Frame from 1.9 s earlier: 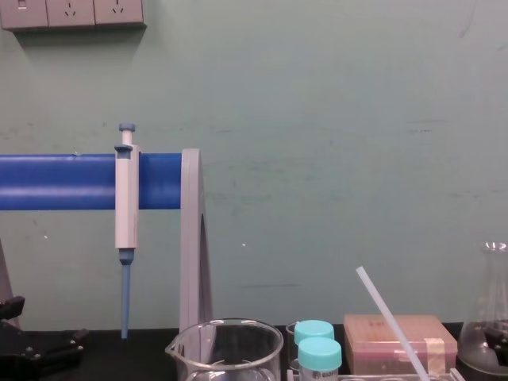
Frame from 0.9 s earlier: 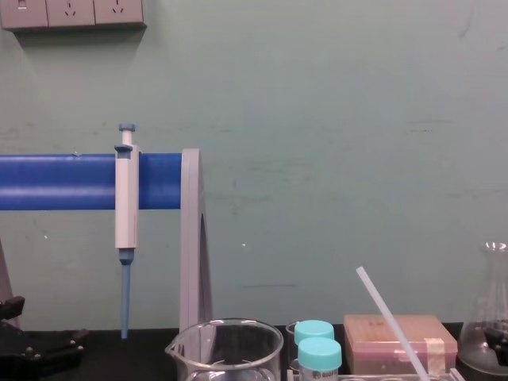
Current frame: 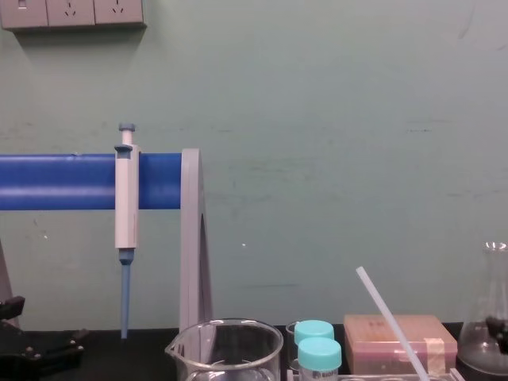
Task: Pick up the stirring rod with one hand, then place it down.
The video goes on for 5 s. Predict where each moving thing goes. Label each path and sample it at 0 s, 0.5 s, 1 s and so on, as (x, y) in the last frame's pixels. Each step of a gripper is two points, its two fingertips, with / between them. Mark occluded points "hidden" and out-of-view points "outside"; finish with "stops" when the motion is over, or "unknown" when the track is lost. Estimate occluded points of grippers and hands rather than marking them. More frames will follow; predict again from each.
right black gripper: (488, 325)/(506, 290) (469, 270)/(506, 231) (402, 265)/(454, 221) (381, 278)/(429, 243) (361, 292)/(405, 265) (345, 304)/(386, 283) (348, 309)/(388, 290) (348, 308)/(386, 290) (354, 304)/(380, 291) (364, 301)/(376, 294) (368, 298)/(376, 294)

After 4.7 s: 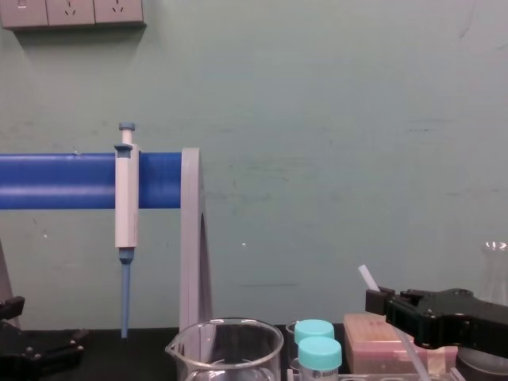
white stirring rod: (416, 360) (416, 355) (414, 319) (420, 270) (432, 226) (448, 244) (454, 251) stops
right black gripper: (368, 300)/(376, 295) (368, 295)/(377, 291) (369, 257)/(378, 251) (382, 203)/(393, 196) (402, 153)/(414, 145) (420, 167)/(434, 161) (427, 173)/(442, 167) stops

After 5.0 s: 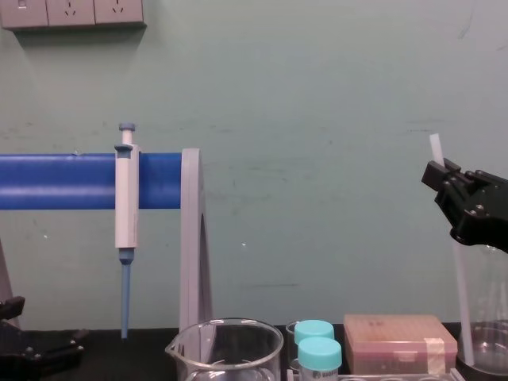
white stirring rod: (454, 250) (454, 250) (454, 250) (441, 253) (429, 259) (417, 266) (415, 278) (417, 292) (416, 314) (413, 331) (412, 334)
right black gripper: (426, 171)/(441, 166) (426, 171)/(441, 166) (426, 171)/(441, 166) (411, 174)/(427, 169) (398, 181)/(412, 175) (384, 190)/(399, 183) (381, 203)/(395, 197) (381, 218)/(395, 212) (378, 242)/(391, 236) (374, 261)/(386, 254) (372, 264)/(385, 257)

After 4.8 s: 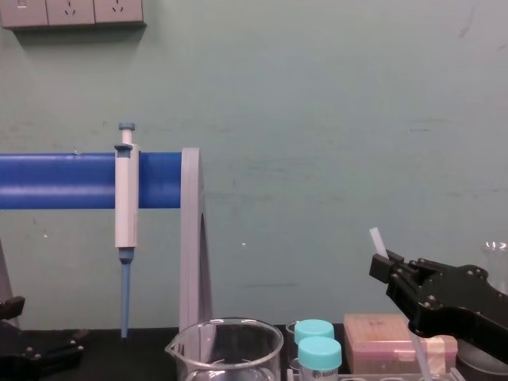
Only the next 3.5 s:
white stirring rod: (413, 334) (411, 333) (413, 353) (414, 361) stops
right black gripper: (373, 264)/(385, 258) (371, 263)/(384, 255) (356, 267)/(392, 250) (357, 257)/(408, 235) (416, 236)/(480, 223) (464, 282)/(506, 270) (469, 294)/(506, 280) (468, 292)/(506, 278)

